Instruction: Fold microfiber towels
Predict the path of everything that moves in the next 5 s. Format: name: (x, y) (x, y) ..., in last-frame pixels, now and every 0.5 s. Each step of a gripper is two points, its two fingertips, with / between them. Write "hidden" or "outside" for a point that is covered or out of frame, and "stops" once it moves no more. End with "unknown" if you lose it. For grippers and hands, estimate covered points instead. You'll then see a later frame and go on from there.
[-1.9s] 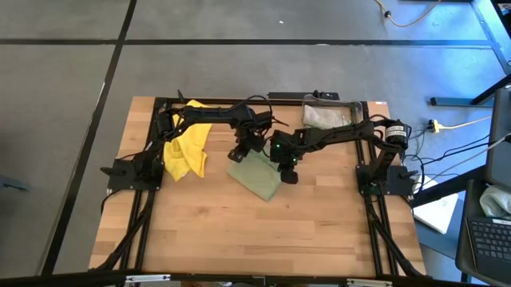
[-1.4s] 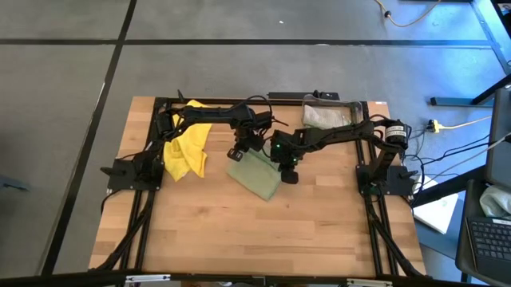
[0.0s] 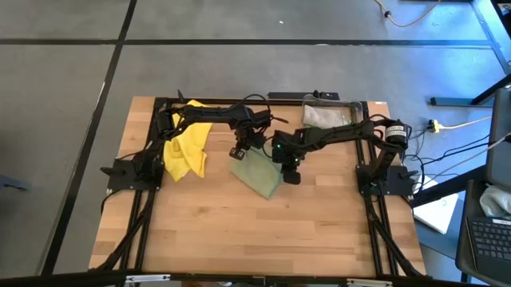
robot's right gripper: (282, 173)/(282, 172) (281, 176)/(281, 176) (281, 178)/(282, 173) (273, 168)/(276, 163) (284, 180)/(288, 176) (285, 172)/(290, 168) (282, 172)/(286, 169) (283, 174)/(288, 172) (278, 175)/(282, 172) (277, 174)/(281, 172) (277, 175)/(277, 175)

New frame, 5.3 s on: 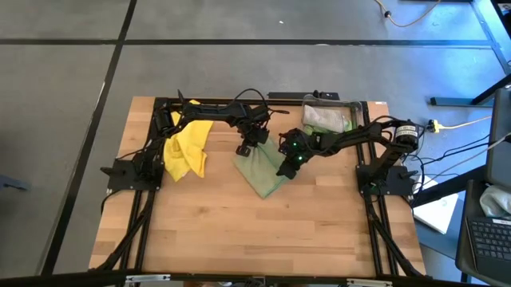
pale green microfiber towel: (265, 167) (270, 166) (275, 165) (281, 163) (289, 162) (297, 162) (303, 162) (305, 162) (307, 162) stops
robot's left gripper: (256, 146)/(256, 146) (257, 139)/(257, 139) (265, 135)/(265, 135) (275, 133)/(275, 133) (285, 131)/(285, 131) (296, 131)/(296, 131) (298, 133)/(298, 133) (299, 133)/(299, 133) (296, 127)/(295, 129) (282, 153)/(280, 155) (280, 144)/(278, 150)
robot's right gripper: (277, 175)/(277, 175) (277, 173)/(277, 173) (289, 171)/(289, 170) (297, 172)/(297, 171) (305, 166)/(305, 166) (318, 171)/(318, 170) (325, 169)/(325, 168) (329, 165)/(330, 165) (333, 164)/(335, 163) (332, 161)/(337, 156) (319, 153)/(324, 148)

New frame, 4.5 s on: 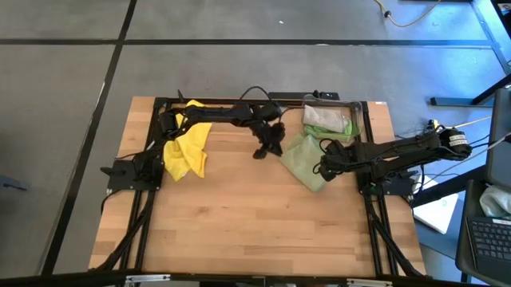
robot's right gripper: (332, 161)/(337, 156) (319, 153)/(324, 148) (316, 146)/(323, 141) (314, 150)/(320, 145) (314, 151)/(320, 147) (315, 152)/(320, 147) (317, 151)/(322, 147) (324, 151)/(330, 147) (316, 153)/(321, 149) (290, 183)/(294, 168) (293, 181)/(296, 171)

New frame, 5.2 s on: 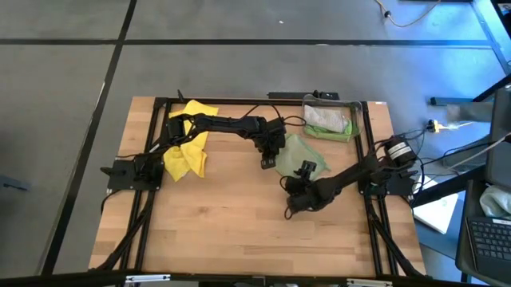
pale green microfiber towel: (300, 161) (299, 159) (305, 146) (311, 132) (317, 121) (322, 119) (327, 116) stops
robot's left gripper: (274, 157)/(274, 159) (272, 153)/(272, 156) (261, 129)/(260, 132) (254, 120)/(253, 122) (248, 122)/(248, 124) stops
robot's right gripper: (293, 180)/(296, 171) (297, 176)/(298, 175) (304, 159)/(304, 158) (327, 124)/(327, 123) (324, 114)/(324, 113) (330, 108)/(331, 107) (343, 105)/(344, 104) (335, 104)/(337, 103) (339, 105)/(343, 101) (332, 98)/(340, 91) (327, 110)/(333, 105)

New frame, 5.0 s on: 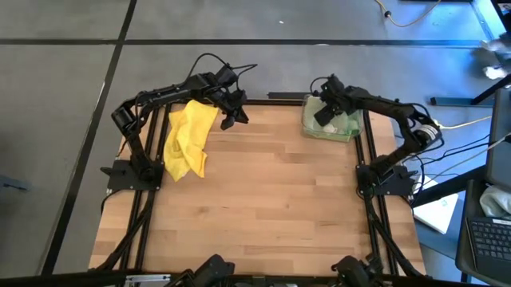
yellow microfiber towel: (188, 140) (188, 140) (188, 140) (188, 140) (188, 140) (188, 140) (188, 140) (188, 140) (191, 142) (199, 144) (202, 145)
robot's left gripper: (248, 121)/(247, 123) (248, 121)/(248, 123) (248, 121)/(247, 123) (250, 124)/(249, 126) (249, 124)/(248, 126) (232, 118)/(233, 120) (213, 135)/(213, 136) (200, 130)/(201, 131) (204, 144)/(205, 145) (241, 151)/(242, 152) (225, 154)/(226, 156)
robot's right gripper: (327, 111)/(333, 107) (321, 113)/(326, 108) (315, 105)/(321, 101) (318, 118)/(323, 114) (310, 108)/(315, 103) (276, 128)/(277, 121) (269, 157)/(267, 149) (267, 164)/(265, 156) (267, 164)/(265, 156) (267, 163)/(265, 155) (269, 167)/(266, 159)

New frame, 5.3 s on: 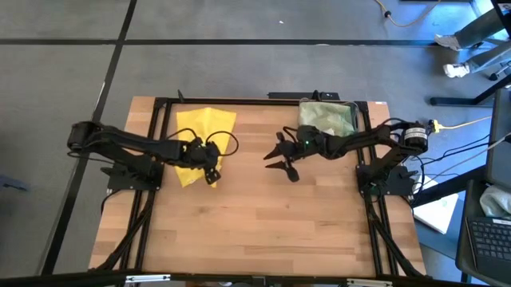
yellow microfiber towel: (202, 145) (204, 146) (216, 151) (227, 155) (227, 155) (227, 155) (227, 155) (227, 155) (226, 159) (227, 162) (229, 165)
robot's left gripper: (216, 160)/(216, 161) (225, 154)/(226, 155) (252, 161)/(252, 162) (218, 171)/(218, 172) (208, 187)/(207, 194) (205, 191)/(204, 200) (210, 190)/(209, 199) (211, 191)/(211, 199) (211, 198)/(211, 199) (207, 202)/(207, 202) (208, 205)/(208, 206)
robot's right gripper: (266, 168)/(264, 160) (260, 165)/(259, 158) (260, 167)/(258, 159) (259, 181)/(257, 173) (252, 174)/(251, 167) (254, 171)/(253, 163) (255, 171)/(254, 163) (255, 171)/(254, 163) (256, 169)/(254, 161) (257, 181)/(254, 174) (270, 203)/(265, 197)

